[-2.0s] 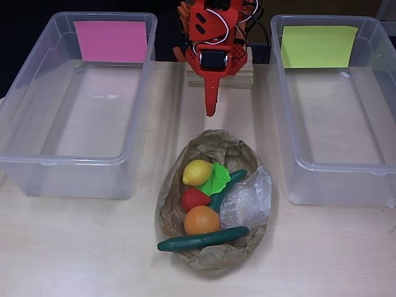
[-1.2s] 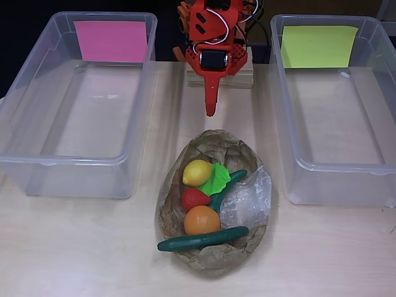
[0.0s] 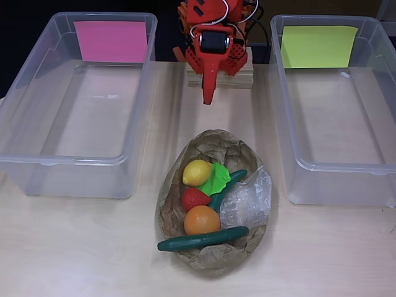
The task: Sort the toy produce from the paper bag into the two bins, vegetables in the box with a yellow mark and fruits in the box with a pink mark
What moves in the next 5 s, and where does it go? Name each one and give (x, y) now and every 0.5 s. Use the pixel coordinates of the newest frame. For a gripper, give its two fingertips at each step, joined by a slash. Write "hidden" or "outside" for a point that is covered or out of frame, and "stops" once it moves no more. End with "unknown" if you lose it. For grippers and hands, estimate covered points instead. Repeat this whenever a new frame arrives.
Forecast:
long dark green toy cucumber: (203, 239) (203, 239) (203, 239) (202, 238) (200, 235) (200, 233) (200, 231) (209, 215) (267, 139) (348, 69) (354, 73)
round toy orange: (202, 223) (202, 223) (202, 223) (204, 220) (207, 216) (209, 218) (211, 220) stops
gripper: (205, 107)/(205, 107) (207, 112)/(207, 112) (191, 206)/(199, 235) (189, 231)/(197, 259) (186, 239)/(187, 242) (187, 235)/(189, 243) (181, 239)/(184, 249) (186, 224)/(186, 227) (247, 144)/(246, 148) (346, 63)/(342, 67) (349, 65)/(340, 69)

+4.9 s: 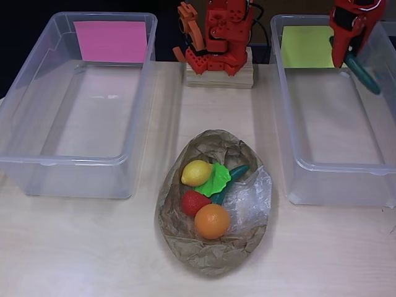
long dark green toy cucumber: (356, 66) (347, 103) (341, 128) stops
gripper: (354, 61)/(346, 65) (343, 75)/(317, 87) (381, 67)/(368, 96) (382, 114)/outside (245, 142)/(245, 171) (213, 156)/(198, 189) (208, 156)/(193, 189) (205, 163)/(198, 189) (198, 171)/(192, 197) (196, 151)/(187, 184) (195, 159)/(186, 185)

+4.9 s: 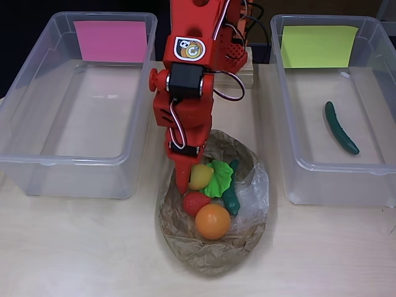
yellow toy lemon: (199, 176) (209, 173) (220, 150) (155, 101) (85, 64) (91, 86) (96, 85) (95, 69) (96, 64) stops
round toy orange: (213, 222) (206, 224) (204, 225) (207, 225) (206, 225) (206, 225) (206, 225) (206, 225) (206, 225) (206, 225) (210, 223)
red toy strawberry: (196, 204) (205, 204) (209, 204) (209, 204) (209, 204) (209, 204) (209, 204) (209, 204) (209, 204) (209, 204) hidden
gripper: (192, 159)/(183, 185) (206, 162)/(199, 181) (213, 156)/(211, 170) (154, 97)/(143, 106) (96, 59)/(75, 64) (109, 76)/(89, 85) (87, 59)/(46, 74) (156, 110)/(125, 138) (247, 208)/(208, 219) (243, 216)/(185, 213) (235, 232)/(196, 233)

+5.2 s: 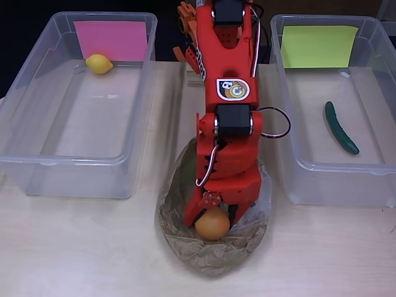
curved dark green toy cucumber: (236, 187) (236, 187) (236, 187) (236, 187) (236, 187) (236, 187) (236, 187) (236, 187) (237, 185) (238, 182) (239, 179)
round toy orange: (212, 223) (187, 153) (111, 77) (82, 82) (93, 88) (80, 93) (68, 94) stops
red toy strawberry: hidden (219, 210) (210, 207) (212, 207) (212, 207) (212, 207) (212, 207) (212, 207) (209, 193) (205, 175) (202, 157)
gripper: (229, 229)/(200, 231) (217, 170)/(185, 176) (131, 89)/(102, 83) (95, 91)/(77, 82) (112, 97)/(87, 83) (80, 73)/(29, 53) (177, 142)/(119, 145) (222, 191)/(174, 204) (236, 204)/(193, 212) (233, 209)/(217, 213) (222, 178)/(206, 182)

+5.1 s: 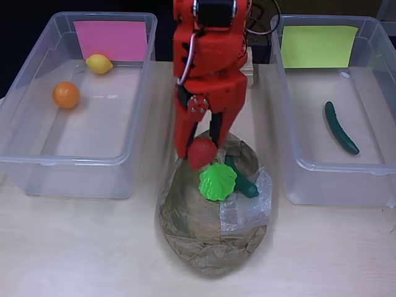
curved dark green toy cucumber: (239, 179) (239, 179) (239, 179) (239, 179) (239, 179) (239, 179) (239, 179) (238, 182) (237, 186) stops
red toy strawberry: (201, 153) (128, 87) (105, 74) (126, 84) (142, 76) stops
gripper: (214, 160)/(196, 164) (129, 91)/(110, 86) (119, 75)/(107, 68) (126, 79)/(102, 64) (93, 75)/(49, 56) (214, 141)/(176, 147) (243, 163)/(213, 177) (235, 168)/(206, 184) (228, 176)/(212, 187) (226, 178)/(215, 186) (230, 167)/(222, 174)

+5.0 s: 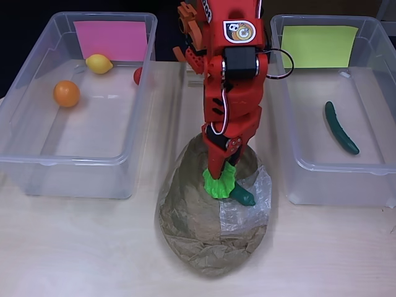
bright green toy lettuce leaf: (220, 181) (220, 187) (220, 187) (220, 189) (218, 178) (221, 160) (258, 107) (326, 45) (318, 64) (310, 86) (314, 94)
gripper: (230, 167)/(222, 174) (231, 172)/(220, 181) (241, 164)/(221, 176) (235, 180)/(222, 188) (222, 179)/(221, 180) (219, 156)/(219, 156) (259, 99)/(259, 99) (339, 36)/(339, 36) (319, 62)/(318, 62) (326, 77)/(303, 83) (376, 60)/(352, 76)

